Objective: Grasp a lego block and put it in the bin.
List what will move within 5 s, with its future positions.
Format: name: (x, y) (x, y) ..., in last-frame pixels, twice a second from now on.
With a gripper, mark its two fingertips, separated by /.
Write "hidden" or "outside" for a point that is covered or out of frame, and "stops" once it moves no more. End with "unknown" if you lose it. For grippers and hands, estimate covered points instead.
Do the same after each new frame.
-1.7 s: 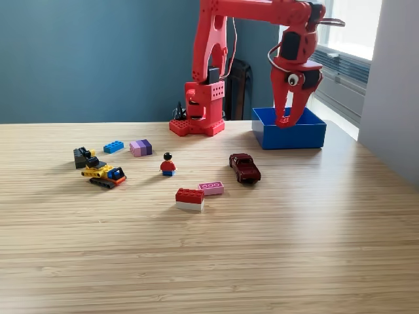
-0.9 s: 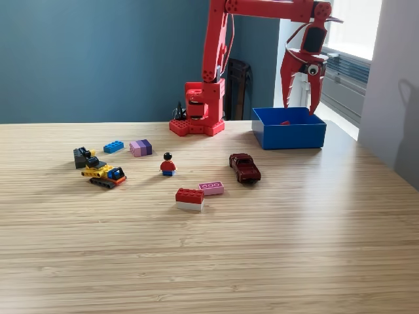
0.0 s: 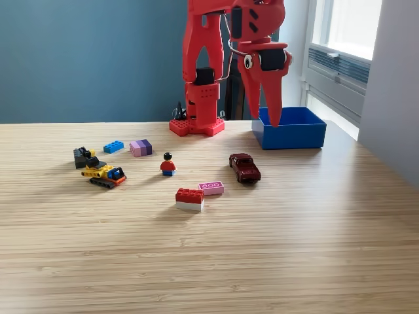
red and white lego block: (190, 200) (190, 200) (190, 200) (190, 200) (190, 200) (190, 200) (190, 200) (197, 172) (230, 154) (287, 115) (298, 92)
gripper: (258, 121)/(270, 128) (253, 121)/(265, 128) (232, 126)/(236, 132) (188, 153)/(182, 160) (189, 166)/(182, 173) (190, 194)/(182, 208) (189, 205)/(186, 210) (196, 180)/(194, 183) (223, 169)/(223, 172) (283, 117)/(287, 119) (292, 97)/(297, 98)

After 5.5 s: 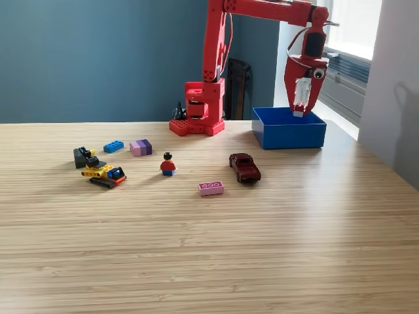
red and white lego block: (299, 110) (302, 120) stops
gripper: (295, 115)/(300, 116) (297, 123)/(306, 124) (293, 115)/(306, 117) (307, 94)/(312, 94) (260, 118)/(262, 120) (241, 135)/(242, 137) (226, 143)/(228, 147) (194, 150)/(194, 158) (193, 155)/(194, 161) (211, 161)/(218, 168) (211, 188)/(218, 199)

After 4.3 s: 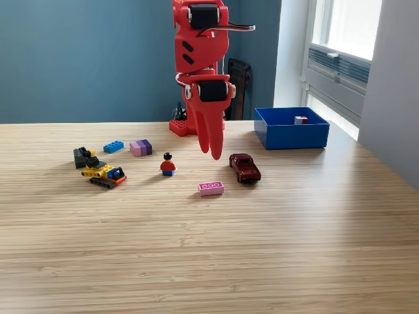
pink lego brick: (211, 188) (211, 189) (211, 190) (211, 182) (248, 144) (291, 102) (302, 100) (299, 116) hidden hidden hidden
gripper: (207, 156)/(213, 161) (211, 180)/(218, 190) (211, 192)/(217, 203) (212, 184)/(213, 188) (241, 154)/(243, 156) (301, 93)/(306, 94) (295, 102)/(300, 103) (295, 122)/(300, 124) (304, 107)/(323, 111) (331, 89)/(347, 88) (331, 89)/(347, 89)

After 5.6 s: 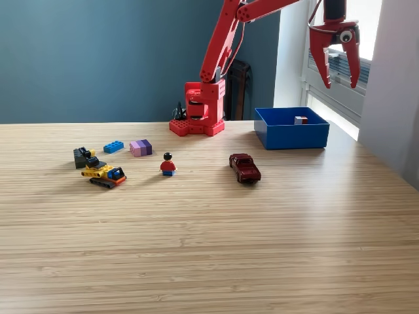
gripper: (331, 90)/(347, 89) (314, 104)/(326, 105) (188, 123)/(182, 127) (96, 115)/(79, 117) (101, 139)/(85, 145) (116, 116)/(102, 117) (125, 121)/(114, 121) (140, 133)/(122, 135) (146, 136)/(126, 139) (143, 144)/(122, 146) (152, 144)/(132, 147)

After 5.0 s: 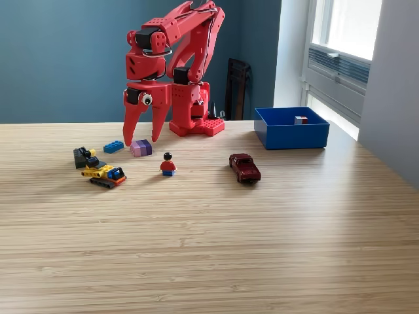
purple striped lego block: (141, 148) (141, 148) (140, 148) (139, 148) (140, 146) (137, 137) (153, 113) (202, 104) (252, 96) (293, 94) (301, 115)
gripper: (152, 144)/(132, 147) (149, 145)/(131, 146) (148, 150)/(129, 152) (146, 150)/(128, 151) (148, 153)/(136, 155) (140, 151)/(128, 152) (149, 103)/(138, 104) (243, 77)/(247, 74) (286, 89)/(298, 88) (287, 100)/(299, 101) (296, 112)/(312, 115)

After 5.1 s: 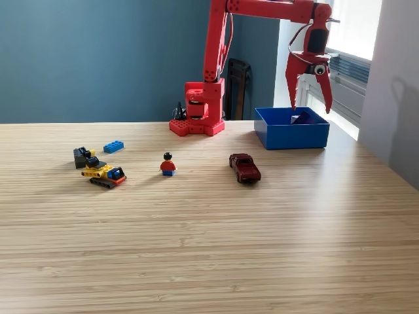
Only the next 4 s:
gripper: (297, 110)/(322, 115) (317, 86)/(330, 86) (276, 103)/(276, 103) (264, 105)/(264, 105) (264, 105)/(264, 105) (261, 108)/(262, 108) (246, 126)/(269, 131) (265, 142)/(289, 153) (264, 154)/(234, 170)

